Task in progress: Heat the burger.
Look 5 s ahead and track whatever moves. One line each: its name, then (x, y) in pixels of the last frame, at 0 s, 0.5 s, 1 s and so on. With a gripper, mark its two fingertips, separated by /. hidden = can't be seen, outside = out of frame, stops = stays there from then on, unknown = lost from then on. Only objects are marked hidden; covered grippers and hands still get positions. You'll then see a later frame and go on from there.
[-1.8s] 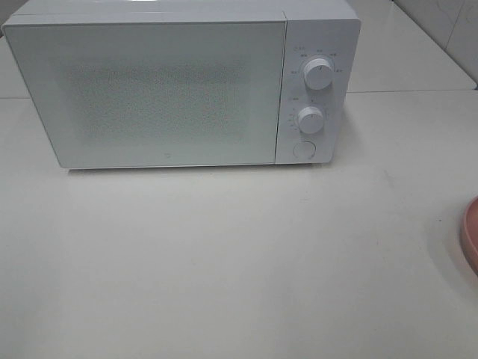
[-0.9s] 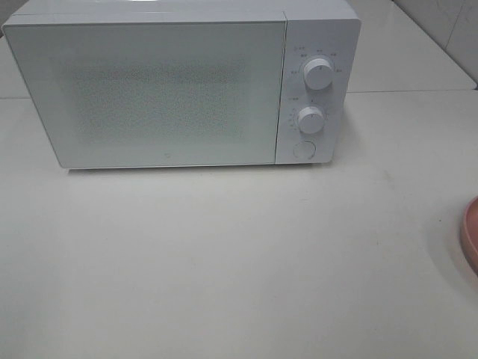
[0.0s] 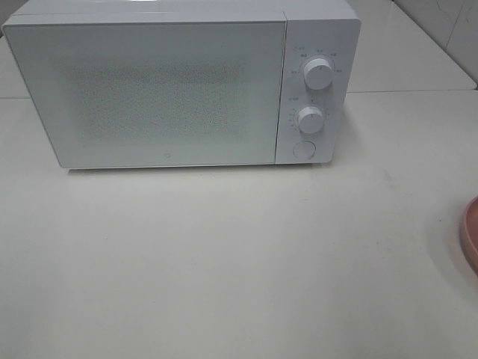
black robot gripper: outside outside (448, 42)/(453, 39) (407, 70)/(413, 67) (358, 95)/(364, 91) (336, 117)/(341, 113) (333, 138)/(336, 135) (333, 148)/(333, 142) (330, 156)/(330, 151) (320, 158)/(320, 153) (315, 155)/(315, 150)

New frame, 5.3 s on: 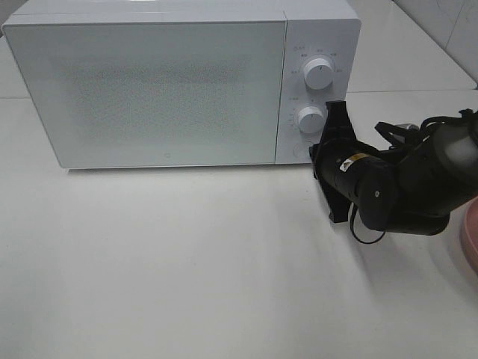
white microwave door: (155, 94) (155, 94) (155, 94) (155, 94) (152, 107) (125, 137) (99, 155) (90, 160) stops
black robot gripper: (312, 153)/(312, 148) (304, 152)/(304, 147) (304, 152)/(304, 147) (302, 151)/(302, 145) (300, 150)/(300, 145) (300, 150)/(300, 145) (300, 151)/(300, 145) (299, 151)/(299, 146) (298, 155)/(297, 150) (297, 166)/(297, 161) (314, 181)/(316, 177)

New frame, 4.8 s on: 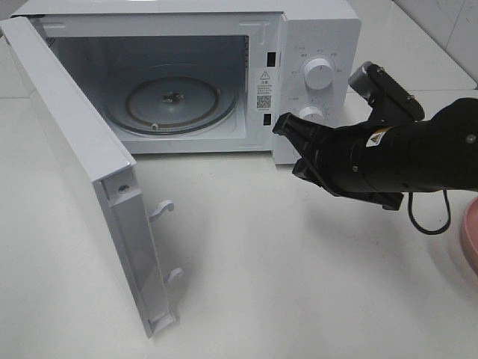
black robot gripper: (295, 174)/(296, 170) (350, 194)/(355, 191) (406, 213)/(414, 212) (418, 231)/(445, 221) (445, 219)/(472, 205) (465, 217)/(477, 203) (455, 240)/(477, 224) (444, 262)/(477, 244) (450, 270)/(477, 251) (471, 270)/(477, 262) (477, 258)/(477, 253)

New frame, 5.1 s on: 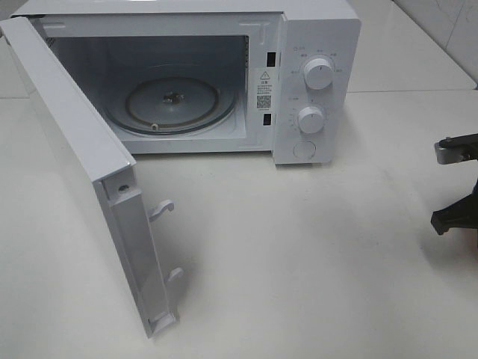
pink plate: hidden hidden hidden hidden (477, 215) (474, 225) (448, 225) (409, 212) (365, 202) (306, 191) (290, 178)
burger: hidden hidden hidden hidden hidden (477, 200) (468, 197) (423, 182) (360, 166) (297, 145) (279, 135)
black robot gripper: (477, 256)/(477, 251) (477, 252)/(477, 246) (477, 248)/(477, 241) (477, 253)/(477, 244) (477, 263)/(477, 252) (474, 276)/(474, 265) (449, 281)/(451, 269) (414, 270)/(416, 258) (379, 258)/(381, 246) (333, 248)/(332, 236) (325, 230)/(324, 218)

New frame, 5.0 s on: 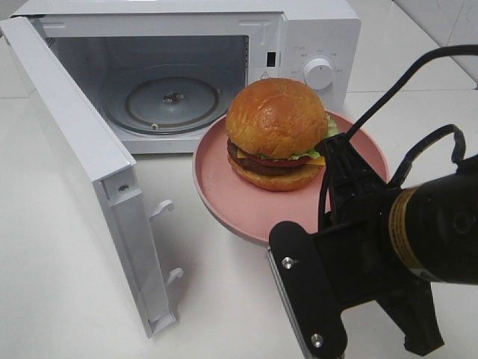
pink plate: (290, 178) (267, 177) (262, 182) (254, 176) (243, 168) (220, 154) (201, 141) (185, 133) (175, 123) (175, 115) (179, 105)
burger: (279, 135) (252, 137) (247, 143) (240, 138) (228, 133) (207, 123) (191, 111) (179, 103) (170, 95) (171, 88) (177, 79)
black robot gripper: (325, 230)/(324, 218) (317, 229)/(315, 217) (317, 235)/(315, 224) (313, 231)/(310, 220) (303, 217)/(300, 207) (275, 196)/(274, 186) (247, 177)/(245, 168) (223, 165)/(222, 156) (206, 151)/(205, 143) (199, 141)/(197, 133) (197, 130)/(195, 123)

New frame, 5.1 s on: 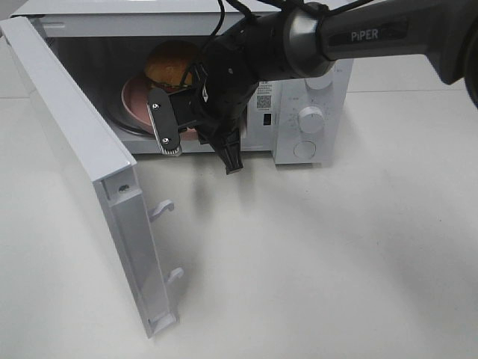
black robot gripper: (196, 128)/(195, 120) (191, 120)/(190, 113) (189, 125)/(188, 112) (187, 129)/(186, 111) (192, 137)/(190, 105) (201, 148)/(197, 95) (217, 155)/(214, 95) (242, 168)/(239, 103) (279, 177)/(276, 116) (338, 189)/(333, 144) (381, 203)/(373, 161)

